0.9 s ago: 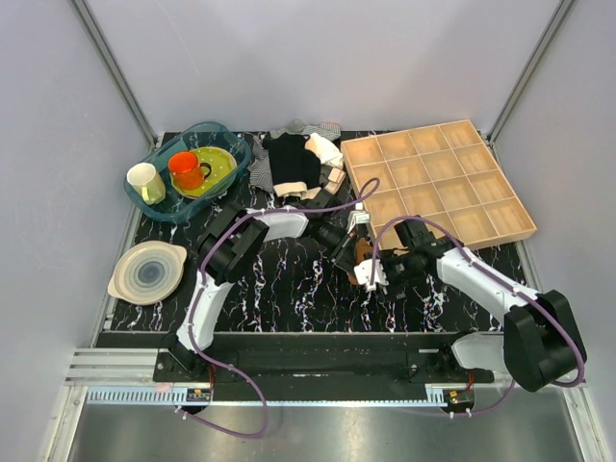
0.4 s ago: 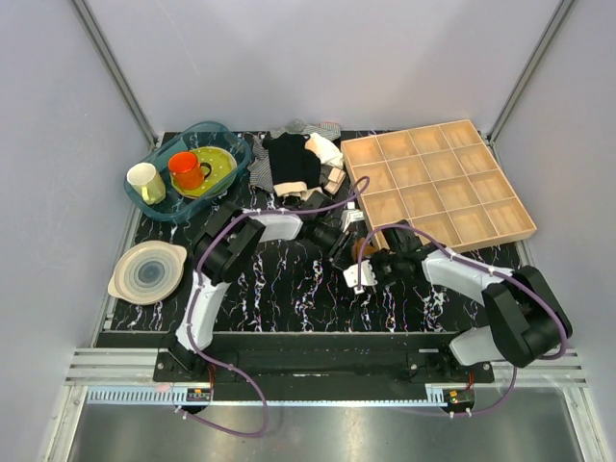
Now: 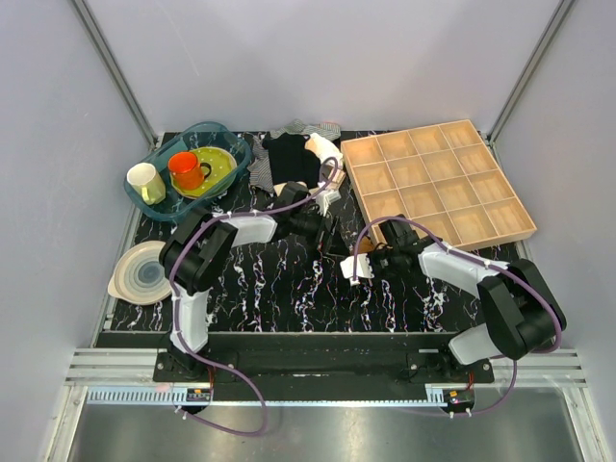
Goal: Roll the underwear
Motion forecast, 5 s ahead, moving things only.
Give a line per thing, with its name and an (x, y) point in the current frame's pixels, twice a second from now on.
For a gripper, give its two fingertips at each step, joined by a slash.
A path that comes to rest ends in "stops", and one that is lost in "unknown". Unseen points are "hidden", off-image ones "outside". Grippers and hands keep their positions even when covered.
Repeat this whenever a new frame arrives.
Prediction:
brown underwear: (362, 256) (362, 256) (361, 257) (359, 263) (356, 270) (353, 277) (356, 277) (359, 276) stops
robot's left gripper: (337, 247)/(350, 255) (353, 245)/(362, 250) (356, 257)/(356, 258) (334, 264)/(335, 264) (312, 256)/(320, 263) (335, 269)/(342, 293) (341, 272)/(345, 291) (343, 279)/(344, 284) (347, 277)/(348, 281) (344, 278)/(345, 282) (342, 279)/(342, 282)
robot's right gripper: (367, 274)/(365, 268) (367, 276)/(365, 271) (366, 279)/(365, 273) (356, 279)/(355, 274) (354, 284)/(353, 280) (355, 286)/(354, 283) (355, 286)/(354, 283) (362, 279)/(361, 270) (366, 275)/(367, 262) (362, 277)/(366, 260) (358, 279)/(363, 262)

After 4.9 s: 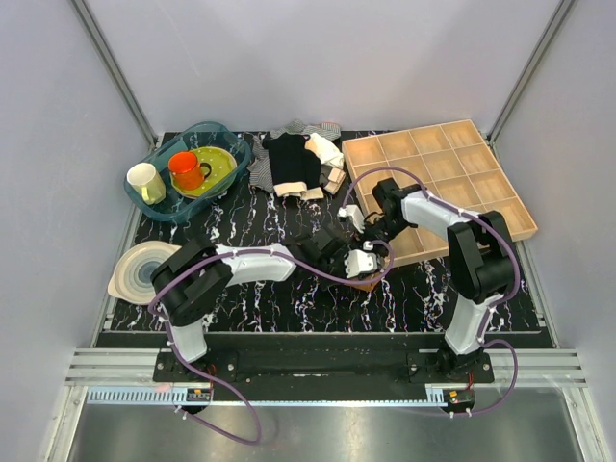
brown underwear: (363, 276) (364, 280) (363, 282) (358, 284) (367, 263) (399, 247) (404, 246) stops
robot's left gripper: (342, 279)/(343, 282) (341, 279)/(341, 283) (342, 277)/(342, 283) (335, 253)/(344, 284) (288, 220)/(309, 246) (264, 228)/(288, 252) (262, 231)/(286, 255) (261, 234)/(286, 257) (261, 234)/(286, 257) (261, 234)/(286, 258) (233, 221)/(262, 232)
robot's right gripper: (359, 278)/(364, 261) (360, 284)/(365, 272) (360, 284)/(363, 278) (360, 284)/(360, 284) (367, 266)/(367, 266) (408, 247)/(408, 247) (408, 251)/(408, 250) (406, 249)/(413, 235) (402, 236)/(404, 232) (399, 240)/(402, 237) (409, 192)/(436, 173)

